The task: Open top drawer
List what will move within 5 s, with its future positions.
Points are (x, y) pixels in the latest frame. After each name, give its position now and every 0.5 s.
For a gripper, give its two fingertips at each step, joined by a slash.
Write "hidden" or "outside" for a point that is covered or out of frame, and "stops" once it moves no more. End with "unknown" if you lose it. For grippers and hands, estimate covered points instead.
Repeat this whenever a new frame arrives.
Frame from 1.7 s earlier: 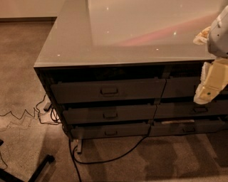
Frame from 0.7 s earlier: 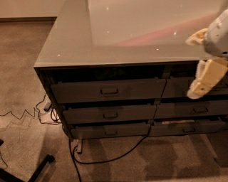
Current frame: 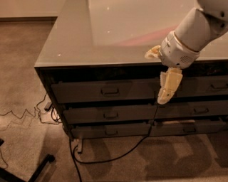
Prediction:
robot gripper: (146, 56)/(160, 103) (140, 60)/(157, 105) (141, 65)/(156, 108) (142, 69)/(155, 109) (140, 73)/(150, 111) (138, 77)/(147, 112) (135, 78)/(144, 113) (132, 79)/(139, 112) (131, 76)/(136, 109) (129, 74)/(132, 106) (130, 75)/(131, 105)

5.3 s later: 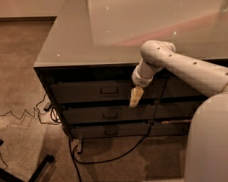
gray drawer with metal handle: (109, 87) (109, 88) (109, 89) (109, 92) (109, 95) (109, 97) (109, 98) (110, 102) (110, 107) stops
green chip bag: (110, 73) (110, 73) (110, 74) (110, 77) (109, 80) (109, 82) (109, 82) (110, 88) (110, 93) stops
robot gripper: (130, 77)/(132, 106) (131, 81)/(132, 106) (131, 87)/(131, 102) (131, 89)/(132, 102) (132, 91)/(132, 103) (133, 92)/(133, 105) (133, 92)/(134, 108) (138, 91)/(139, 121) (145, 96)/(146, 132) (143, 96)/(144, 132) (135, 98)/(142, 135)

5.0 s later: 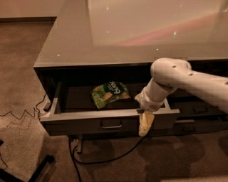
gray drawer with metal handle: (110, 107) (110, 107) (110, 110) (110, 114) (110, 117) (110, 116) (110, 114) (110, 111) (110, 110) (110, 113) (110, 114)
green chip bag: (110, 94) (110, 94) (110, 97) (110, 102) (111, 106) (111, 104) (110, 102) (110, 98) (110, 97) (110, 100) (110, 102)
robot gripper: (135, 98)/(142, 135) (135, 104)/(141, 137) (137, 110)/(143, 138) (141, 117)/(147, 138) (146, 123)/(150, 138) (146, 121)/(149, 135) (146, 119)/(148, 132) (146, 111)/(152, 147) (150, 114)/(157, 164) (150, 118)/(154, 150) (150, 123)/(151, 139)

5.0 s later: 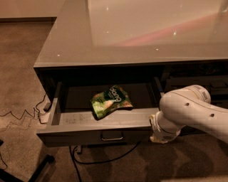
gray drawer with metal handle: (110, 114) (110, 116) (110, 118) (111, 119) (111, 121) stops
green chip bag: (110, 102) (111, 104) (111, 107) (111, 108) (111, 110) stops
robot gripper: (150, 123)/(151, 139) (151, 126)/(152, 138) (151, 130)/(152, 138) (152, 131)/(153, 139) (153, 134)/(154, 142) (157, 141)/(158, 147) (159, 145)/(160, 152) (172, 165)/(173, 165) (180, 175)/(180, 147) (185, 181)/(183, 136) (183, 180)/(181, 140)

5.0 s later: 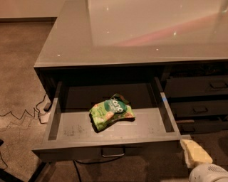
robot gripper: (183, 180)/(181, 140) (175, 168)/(174, 149) (159, 154)/(158, 146) (147, 149)/(146, 143) (139, 143)/(139, 137) (140, 126)/(140, 122) (143, 118)/(142, 114) (140, 109)/(139, 105) (135, 102)/(135, 98) (136, 106)/(136, 103) (137, 112)/(137, 109)

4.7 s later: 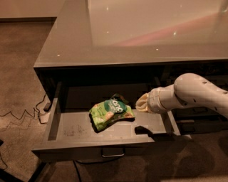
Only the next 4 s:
gray drawer with metal handle: (111, 122) (111, 122) (111, 122) (111, 123) (112, 125) (112, 128) (112, 130) stops
green chip bag: (111, 112) (111, 112) (111, 112) (112, 113) (112, 117) (112, 120) (112, 122) stops
robot gripper: (136, 108)/(136, 105) (138, 114)/(138, 111) (140, 121)/(139, 117) (141, 130)/(141, 126) (143, 134)/(142, 130) (145, 137)/(144, 133) (146, 139)/(146, 136) (145, 142)/(146, 133) (144, 147)/(146, 125)

